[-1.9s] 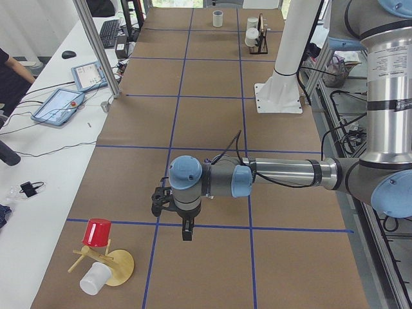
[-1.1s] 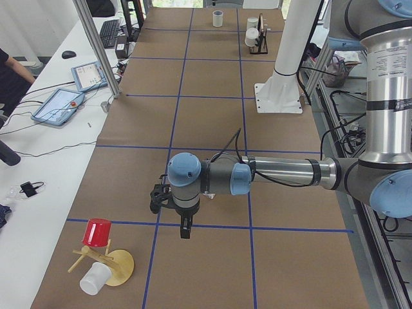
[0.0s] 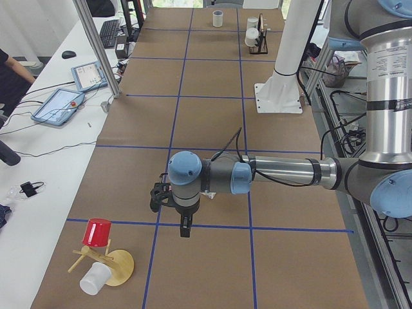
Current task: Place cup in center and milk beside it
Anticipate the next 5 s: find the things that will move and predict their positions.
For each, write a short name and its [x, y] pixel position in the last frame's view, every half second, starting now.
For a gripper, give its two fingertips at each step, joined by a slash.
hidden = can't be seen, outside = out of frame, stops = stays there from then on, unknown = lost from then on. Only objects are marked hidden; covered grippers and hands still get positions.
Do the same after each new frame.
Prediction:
white cup: [218, 19] [218, 19] [218, 19] [218, 19] [218, 19] [218, 19] [218, 19] [218, 19] [218, 19] [216, 19] [209, 18]
robot's right gripper: [214, 7]/[215, 3] [215, 7]/[216, 3] [218, 9]/[218, 4] [220, 11]/[219, 6] [221, 12]/[223, 7] [222, 13]/[226, 8] [221, 13]/[226, 9] [219, 14]/[225, 10] [219, 15]/[224, 11] [219, 14]/[221, 13] [214, 11]/[215, 11]

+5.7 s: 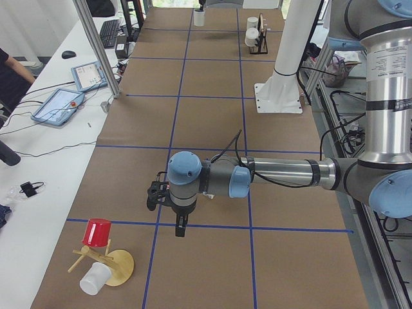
white cup: [199, 17] [193, 37] [186, 56] [182, 72] [184, 79] [186, 82] stops
robot's left gripper: [181, 232]/[185, 208] [181, 232]/[185, 208] [181, 230]/[185, 206] [182, 229]/[186, 205] [182, 231]/[186, 206] [182, 232]/[186, 208] [182, 232]/[186, 208] [178, 223]/[183, 199] [177, 198]/[185, 176] [186, 175]/[195, 156] [196, 175]/[205, 159]
robot's right gripper: [201, 12]/[201, 12] [185, 23]/[185, 23] [182, 49]/[182, 48] [182, 67]/[182, 67] [183, 72]/[183, 72] [185, 76]/[185, 76] [183, 78]/[183, 77] [180, 76]/[180, 70] [179, 60]/[180, 55] [180, 44]/[181, 39] [184, 39]/[184, 34]

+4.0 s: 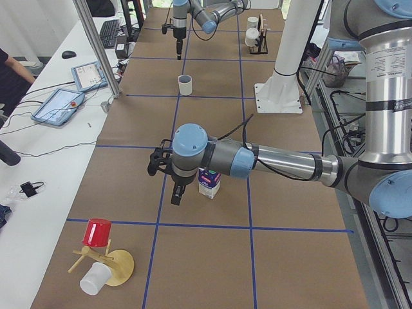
blue and white milk carton: [209, 180] [209, 180] [209, 180] [209, 180] [209, 180] [209, 180] [209, 180] [208, 175] [204, 162] [193, 133] [182, 104]
robot's left gripper: [177, 200]/[184, 178] [185, 175]/[194, 156] [196, 176]/[205, 159] [200, 175]/[208, 159] [201, 178]/[208, 161] [202, 177]/[210, 161] [203, 179]/[211, 163] [205, 177]/[209, 168] [199, 159]/[203, 149] [177, 115]/[179, 108] [172, 93]/[173, 86]
robot's right gripper: [180, 62]/[180, 57] [180, 45]/[181, 40] [184, 39]/[184, 34] [185, 39]/[185, 34] [185, 39]/[185, 34] [185, 40]/[186, 34] [185, 40]/[186, 35] [186, 40]/[186, 35] [186, 39]/[186, 34] [187, 39]/[187, 34] [188, 37]/[188, 32]

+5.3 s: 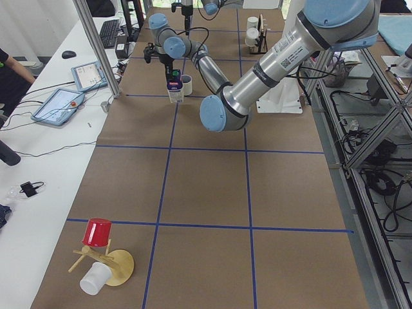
robot's left gripper: [172, 82]/[173, 76] [179, 80]/[179, 74] [180, 81]/[180, 75] [182, 82]/[182, 71] [178, 85]/[179, 73] [179, 128]/[180, 115] [180, 188]/[179, 170] [186, 228]/[187, 206] [190, 241]/[190, 218] [191, 223]/[186, 201] [191, 222]/[188, 199]
robot's right gripper: [188, 37]/[189, 32] [188, 37]/[189, 32] [188, 37]/[189, 32] [188, 37]/[189, 32] [188, 36]/[188, 31] [186, 30]/[187, 25] [184, 21]/[186, 17] [189, 11]/[191, 7] [193, 7]/[196, 2] [197, 7]/[200, 2] [198, 7]/[201, 2]

